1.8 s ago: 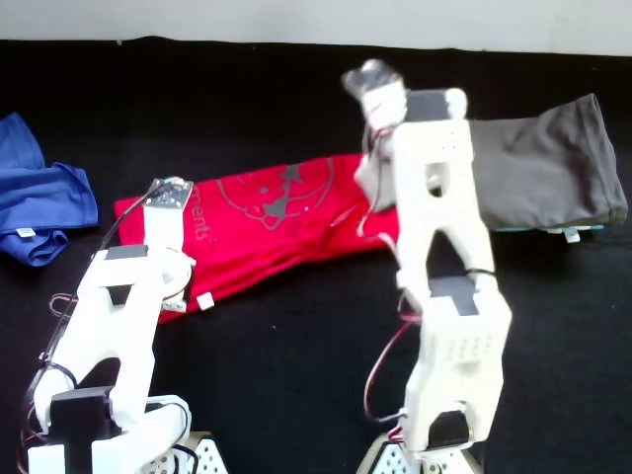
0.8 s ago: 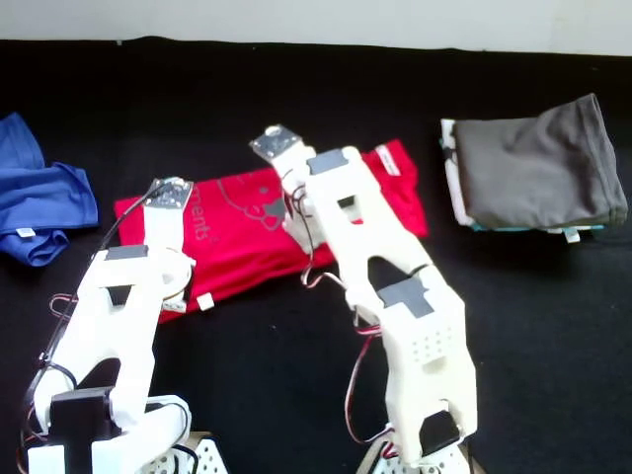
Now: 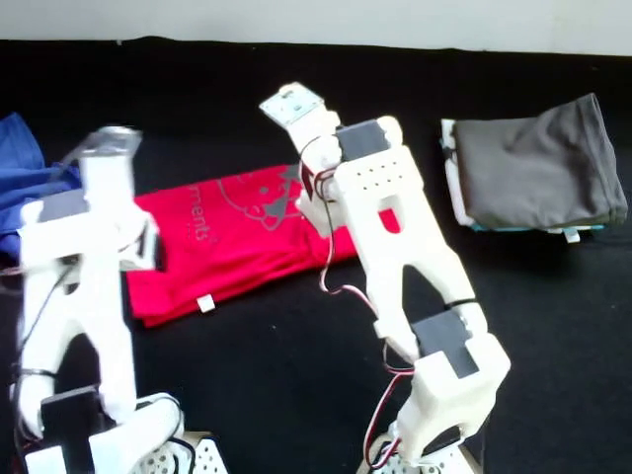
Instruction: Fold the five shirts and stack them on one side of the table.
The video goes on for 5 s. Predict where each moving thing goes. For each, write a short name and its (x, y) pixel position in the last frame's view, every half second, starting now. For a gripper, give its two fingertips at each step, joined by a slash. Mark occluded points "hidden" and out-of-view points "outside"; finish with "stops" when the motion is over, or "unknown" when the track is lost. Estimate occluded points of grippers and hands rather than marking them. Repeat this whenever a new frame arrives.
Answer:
red printed shirt: (267, 225) (267, 225) (243, 233) (220, 241) (210, 244) (249, 232) (270, 226) stops
left gripper: (162, 265)/(150, 247) (144, 276)/(128, 249) (118, 271)/(106, 251) (92, 266)/(85, 253) (100, 252)/(96, 245) (237, 210)/(233, 203) (318, 201)/(309, 191) (309, 193)/(295, 176) (280, 176)/(268, 160) (302, 156)/(295, 151) (292, 163)/(281, 153)
right gripper: (320, 215)/(328, 211) (331, 223)/(339, 219) (364, 260)/(373, 257) (398, 297)/(407, 294) (425, 330)/(434, 328) (425, 348)/(433, 346) stops

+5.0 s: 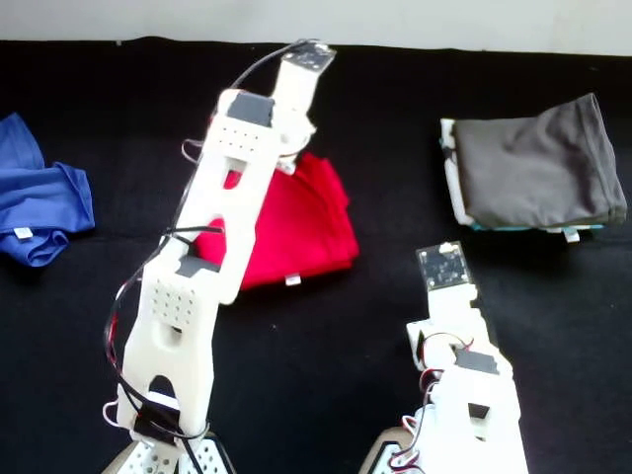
left gripper: (292, 163)/(281, 153) (302, 167)/(292, 158) (311, 171)/(303, 164) (330, 180)/(323, 174) (348, 211)/(341, 205) (365, 239)/(358, 234) (365, 218)/(358, 212) (278, 214)/(270, 208) (251, 258)/(244, 254) (213, 270)/(205, 266) (163, 263)/(155, 259)

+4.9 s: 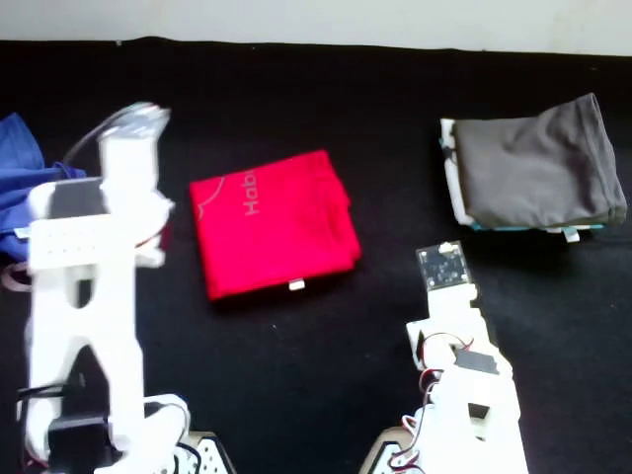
red printed shirt: (275, 223) (275, 223) (275, 223) (275, 223) (275, 222) (276, 220) (305, 209) (422, 173) (446, 182) (470, 151) (510, 143)
left gripper: (166, 257)/(158, 253) (152, 286)/(144, 283) (138, 314)/(130, 314) (132, 326)/(124, 326) stops
right gripper: (425, 348)/(433, 346) (417, 320)/(428, 318) (410, 293)/(423, 291) (358, 237)/(379, 231) (322, 206)/(352, 196) (307, 199)/(334, 189) (342, 183)/(351, 181) (453, 156)/(462, 155) (477, 171)/(486, 172) (481, 137)/(491, 137) (516, 136)/(525, 136)

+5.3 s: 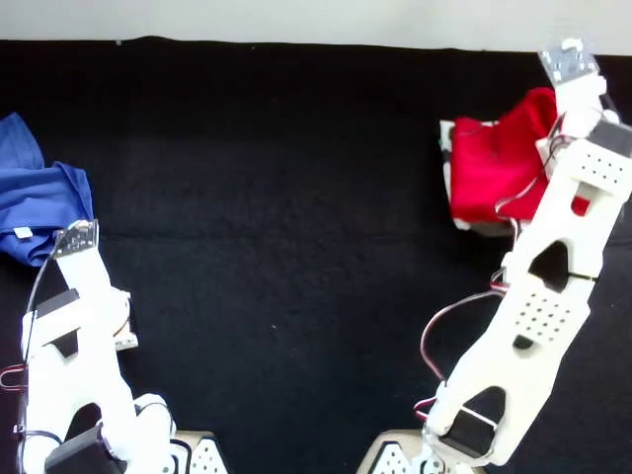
red printed shirt: (527, 161) (534, 156) (538, 154) (539, 156) (539, 157) (539, 159) (539, 161) stops
right gripper: (549, 160)/(558, 160) (559, 141)/(575, 141) (554, 118)/(580, 120) (536, 109)/(569, 111) (541, 128)/(567, 130) (560, 148)/(577, 150) (573, 145)/(587, 148) (579, 109)/(596, 113) (599, 166)/(616, 170) (606, 192)/(617, 195) (616, 167)/(627, 172)

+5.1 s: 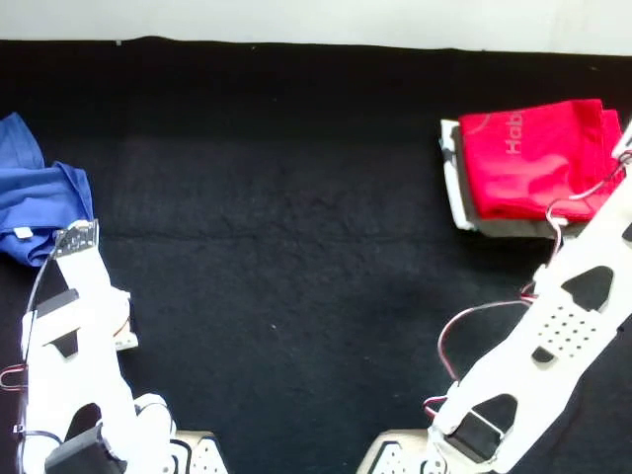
blue shirt: (34, 196) (34, 196) (34, 196) (34, 196) (34, 189) (35, 181) (124, 189) (211, 222) (207, 260) (205, 272) (206, 271)
left gripper: (132, 326)/(124, 326) (132, 326)/(124, 326) (115, 296)/(98, 285) (71, 224)/(45, 207) (63, 189)/(43, 176) (64, 165)/(54, 158) (131, 160)/(125, 154) (158, 182)/(152, 175) (92, 233)/(86, 228) (77, 279)/(71, 276) (76, 279)/(70, 276)
right gripper: (618, 160)/(630, 166) (594, 161)/(610, 167) (456, 258)/(472, 259) (415, 331)/(428, 328) (413, 344)/(426, 341) (413, 345)/(426, 342) (413, 344)/(426, 341) (410, 335)/(424, 331) (387, 300)/(407, 293) (346, 249)/(373, 238) (331, 231)/(357, 221)

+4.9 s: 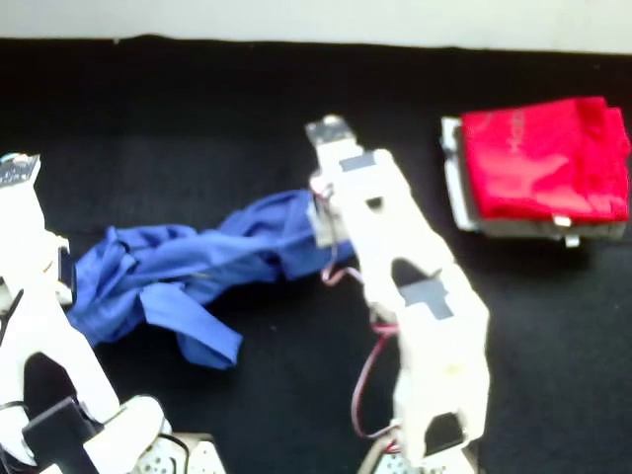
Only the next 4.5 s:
blue shirt: (205, 272) (207, 271) (226, 233) (263, 221) (284, 240) (310, 255) (324, 264) (318, 267) stops
left gripper: (76, 279)/(70, 276) (77, 279)/(71, 276) (87, 206)/(81, 202) (121, 201)/(110, 196) (145, 240)/(110, 231) (178, 269)/(134, 253) (208, 283)/(166, 261) (224, 304)/(186, 276) (255, 357)/(221, 318) (263, 346)/(254, 339)
right gripper: (327, 233)/(357, 221) (350, 221)/(357, 218) (401, 150)/(409, 148) (438, 124)/(447, 124) (454, 154)/(463, 155) (493, 183)/(502, 186) (515, 206)/(524, 209) (496, 213)/(505, 216) (491, 212)/(500, 215) (488, 211)/(497, 214)

